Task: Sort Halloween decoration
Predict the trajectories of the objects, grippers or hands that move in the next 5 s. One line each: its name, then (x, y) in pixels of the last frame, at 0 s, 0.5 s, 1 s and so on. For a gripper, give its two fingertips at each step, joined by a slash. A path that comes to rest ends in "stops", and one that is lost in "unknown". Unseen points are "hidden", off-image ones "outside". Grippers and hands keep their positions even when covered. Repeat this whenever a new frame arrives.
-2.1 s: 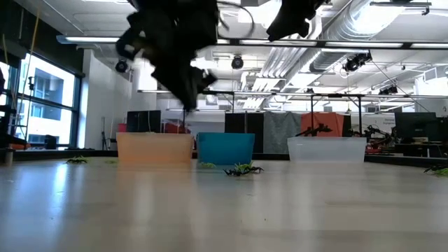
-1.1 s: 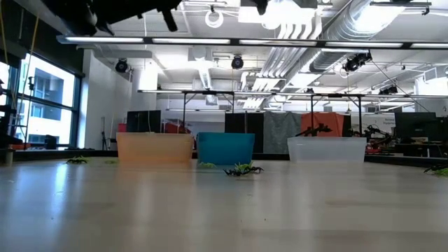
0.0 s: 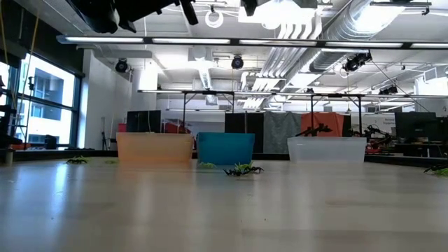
robot's left gripper: outside outside outside (193, 26)/(191, 10) (187, 41)/(187, 27) stops
robot's right gripper: outside outside outside outside (281, 57)/(281, 57) (317, 116)/(317, 116) (324, 157)/(324, 157) (322, 161)/(323, 161) (314, 156)/(325, 156) (294, 123)/(304, 124) (276, 29)/(278, 42)

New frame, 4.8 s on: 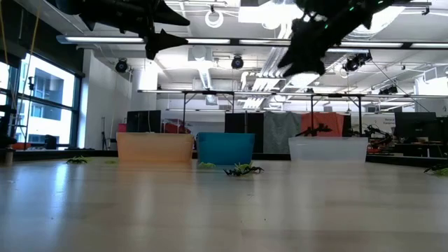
black toy spider: (234, 172) (234, 172) (234, 172) (234, 172) (234, 172) (235, 172) (237, 172) (238, 171) (226, 135) (218, 83) hidden
robot's left gripper: (188, 42)/(189, 25) (188, 41)/(189, 26) (189, 40)/(189, 25) (192, 28)/(187, 13) (231, 65)/(222, 60) (243, 145)/(228, 148) (250, 172)/(233, 179) (239, 177)/(238, 177) (235, 127)/(235, 127) (231, 39)/(231, 39) outside
robot's right gripper: (278, 69)/(283, 76) (270, 13)/(270, 25) (267, 10)/(267, 23) (268, 3)/(267, 18) outside/(281, 3) outside/(284, 6) outside/(281, 17) (276, 5)/(276, 23) outside/(275, 16) outside outside

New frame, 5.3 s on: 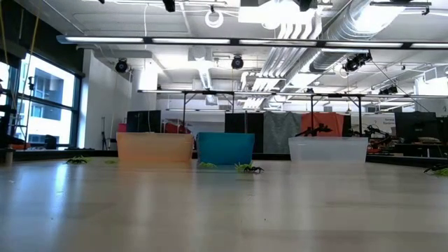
black toy spider: hidden hidden hidden hidden hidden hidden (294, 72) (316, 127) hidden hidden hidden
robot's left gripper: outside outside outside outside outside (204, 0)/outside (159, 31)/(166, 22) (157, 52)/(164, 39) (158, 48)/(165, 36) stops
robot's right gripper: outside outside outside outside outside (211, 1)/(211, 1) (278, 58)/(278, 58) (318, 129)/(318, 129) (328, 161)/(328, 161) (326, 160)/(329, 161) (317, 143)/(333, 145)

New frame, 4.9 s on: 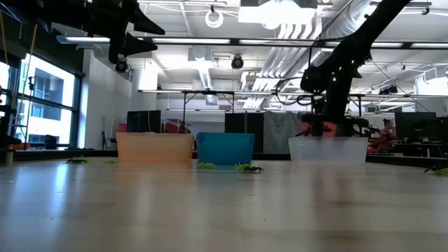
black toy spider: hidden hidden hidden hidden hidden hidden hidden hidden (74, 59) (192, 34) (202, 24)
robot's left gripper: (159, 48)/(165, 34) (162, 45)/(167, 30) (165, 31)/(165, 14) (42, 19)/outside outside outside outside outside (47, 40)/(47, 40) (190, 36)/(190, 36) (211, 19)/(211, 19)
robot's right gripper: (318, 148)/(333, 149) (280, 55)/(286, 69) outside/(273, 13) (264, 6)/(268, 23) (254, 30)/(260, 47) (256, 35)/(262, 51) (258, 39)/(264, 55) (258, 39)/(264, 55) (255, 29)/(260, 47) outside/(238, 5) (222, 0)/(228, 15)

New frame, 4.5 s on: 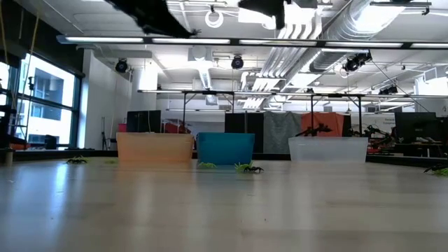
black toy spider: (192, 34) (202, 24) (213, 15) (213, 15) (214, 15) (226, 19) (255, 30) (288, 62) (325, 107) hidden hidden
robot's left gripper: (190, 36)/(190, 36) (211, 19)/(211, 19) (212, 19)/(212, 19) (213, 20)/(213, 20) (214, 17)/(214, 17) (212, 19)/(215, 16) (174, 35)/(177, 32) (175, 44)/(181, 37) (177, 49)/(183, 41) (179, 48)/(184, 37) (175, 58)/(180, 47)
robot's right gripper: outside/(238, 5) (222, 0)/(228, 15) (215, 6)/(219, 20) (215, 9)/(217, 17) (217, 16)/(218, 17) (217, 16)/(217, 16) (249, 25)/(249, 25) (299, 55)/(299, 55) (325, 107)/(325, 107) (330, 147)/(330, 147) (334, 158)/(334, 158)

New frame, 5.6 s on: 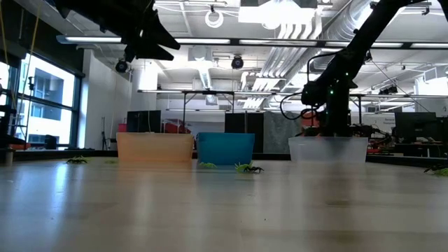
black toy spider: (76, 161) (76, 161) (76, 161) (76, 161) (76, 161) (76, 161) (76, 161) (75, 161) (113, 123) (175, 68) (212, 54)
robot's left gripper: (174, 59)/(179, 49) (174, 59)/(179, 49) (174, 58)/(179, 49) (174, 58)/(179, 49) (132, 74)/(138, 68) (78, 138)/(92, 137) (69, 156)/(84, 157) (65, 162)/(74, 164) (110, 126)/(110, 126) (176, 69)/(176, 69) (214, 56)/(214, 56)
robot's right gripper: (334, 158)/(335, 158) (323, 148)/(336, 149) (280, 63)/(286, 74) (255, 9)/(253, 21) (253, 13)/(254, 23) (253, 19)/(256, 29) (254, 24)/(257, 33) (256, 29)/(259, 38) (256, 28)/(259, 38) (250, 6)/(253, 24) (231, 36)/(238, 54)

